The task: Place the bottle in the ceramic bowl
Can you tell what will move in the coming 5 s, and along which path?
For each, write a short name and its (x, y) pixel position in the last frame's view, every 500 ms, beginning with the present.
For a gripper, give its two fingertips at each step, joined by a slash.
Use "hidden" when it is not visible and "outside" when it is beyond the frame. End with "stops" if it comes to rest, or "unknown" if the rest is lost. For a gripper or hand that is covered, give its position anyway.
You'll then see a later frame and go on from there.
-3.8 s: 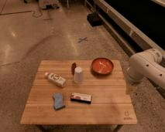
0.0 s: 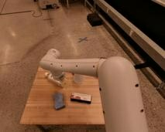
white labeled plastic bottle: (56, 80) (56, 80) (56, 80) (56, 80) (56, 80) (55, 80) (52, 80) stops
robot's right gripper: (65, 88)/(57, 78) (59, 86)/(52, 77) (60, 85)/(53, 76) (62, 86)/(58, 75) (63, 86)/(60, 76) (61, 87)/(60, 76) (59, 88)/(57, 77) (58, 87)/(58, 77) (58, 86)/(58, 76) (56, 88)/(57, 77) (57, 89)/(57, 77)

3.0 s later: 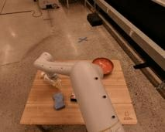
white labeled plastic bottle: (52, 80) (51, 81) (51, 80) (51, 80) (51, 80) (51, 79) (52, 79) (57, 77) (65, 74) (74, 71) (82, 68)
robot's right gripper: (59, 88)/(57, 77) (58, 87)/(58, 77) (58, 86)/(58, 76) (56, 88)/(57, 77) (57, 89)/(57, 77) (56, 87)/(57, 79) (58, 82)/(58, 81) (65, 76)/(65, 75) (70, 70)/(70, 70) (77, 69)/(77, 68) (90, 69)/(90, 67)

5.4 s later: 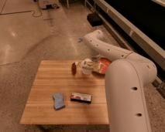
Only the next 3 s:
white labeled plastic bottle: (89, 65) (94, 62) (92, 56) (96, 54) (99, 54) (100, 57) (99, 59)
robot's right gripper: (95, 69)/(95, 64) (99, 63)/(99, 62) (98, 58)/(98, 57) (100, 57)/(101, 56) (104, 57)/(105, 55) (103, 66)/(107, 56) (99, 67)/(104, 56)

